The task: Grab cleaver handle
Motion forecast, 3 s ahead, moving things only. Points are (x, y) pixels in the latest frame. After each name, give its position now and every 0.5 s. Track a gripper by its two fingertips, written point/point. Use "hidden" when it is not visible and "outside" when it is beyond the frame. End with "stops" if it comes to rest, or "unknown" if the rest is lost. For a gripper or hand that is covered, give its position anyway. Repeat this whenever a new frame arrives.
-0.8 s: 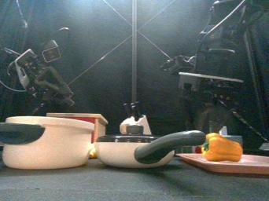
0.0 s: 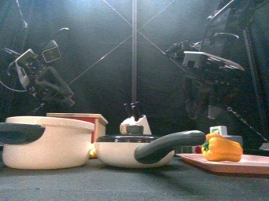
left gripper: (72, 94)/(74, 105) (79, 90)/(79, 100) (87, 86)/(85, 96) (101, 84)/(96, 93) (116, 89)/(108, 94) (125, 99)/(113, 102) (130, 105)/(119, 108)
right gripper: (192, 118)/(212, 119) (191, 108)/(207, 110) (190, 97)/(203, 101) (189, 96)/(198, 99) (190, 101)/(196, 104) (193, 106)/(199, 109) (194, 109)/(200, 112)

